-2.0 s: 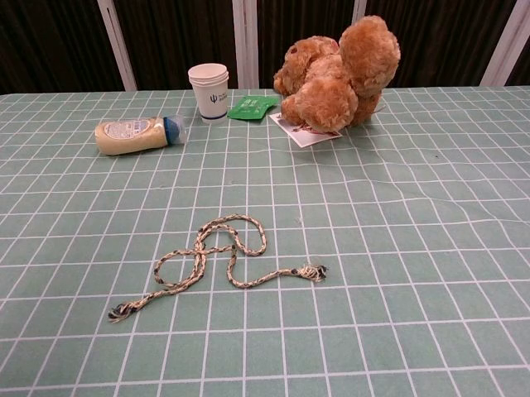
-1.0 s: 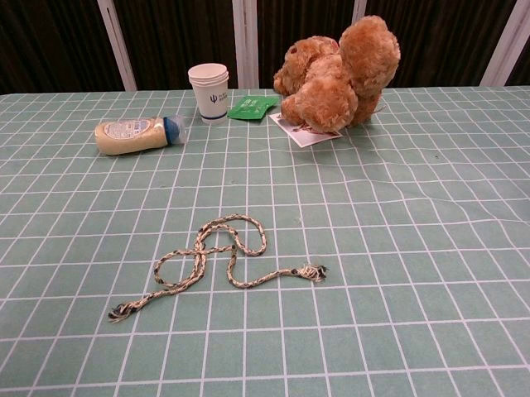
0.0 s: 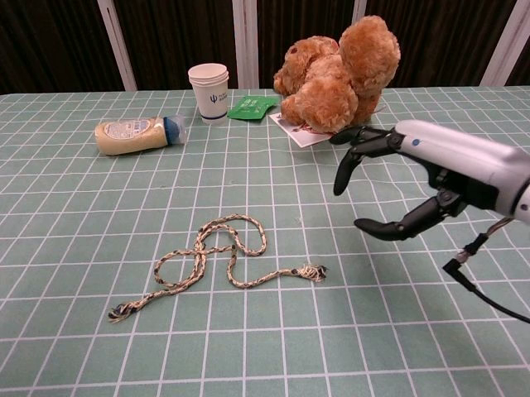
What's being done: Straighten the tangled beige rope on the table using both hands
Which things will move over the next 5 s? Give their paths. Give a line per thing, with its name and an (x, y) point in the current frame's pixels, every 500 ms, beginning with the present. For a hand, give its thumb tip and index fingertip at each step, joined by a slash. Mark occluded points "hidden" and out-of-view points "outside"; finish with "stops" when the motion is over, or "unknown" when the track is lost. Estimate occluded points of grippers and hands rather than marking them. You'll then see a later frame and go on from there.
beige braided rope: (217, 262) (217, 262) (217, 262) (217, 262) (217, 262) (219, 261) (228, 253) (234, 248) (238, 246) (242, 244) (243, 243)
left robot hand: outside outside outside outside outside outside outside (14, 226)/(36, 194) (77, 271)/(121, 245) (120, 296)/(157, 285) (145, 307)/(175, 300)
right robot hand: (354, 222)/(337, 194) (308, 260)/(296, 235) (287, 279)/(279, 256) (281, 283)/(277, 265) (278, 284)/(277, 273) (287, 272)/(291, 267) (318, 239)/(321, 234) (336, 226)/(339, 220) (346, 222)/(350, 217) (355, 216)/(359, 211) (360, 214)/(364, 209)

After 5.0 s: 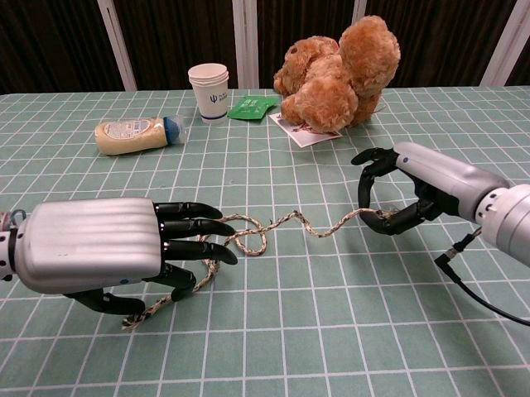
beige braided rope: (243, 243) (244, 243) (247, 243) (248, 247) (257, 236) (262, 203) (265, 191) (268, 166) (269, 185) (271, 219) (270, 234)
left robot hand: (145, 307)/(175, 300) (140, 303)/(170, 296) (150, 312)/(179, 307) (151, 310)/(159, 310) (139, 278)/(142, 275) (67, 178)/(70, 173) outside outside outside (0, 197)/(0, 189) (0, 215)/(11, 181)
right robot hand: (360, 214)/(364, 209) (363, 216)/(367, 210) (367, 213)/(370, 208) (369, 216)/(372, 211) (381, 205)/(385, 200) (453, 170)/(457, 165) (521, 157)/(525, 152) outside outside outside outside

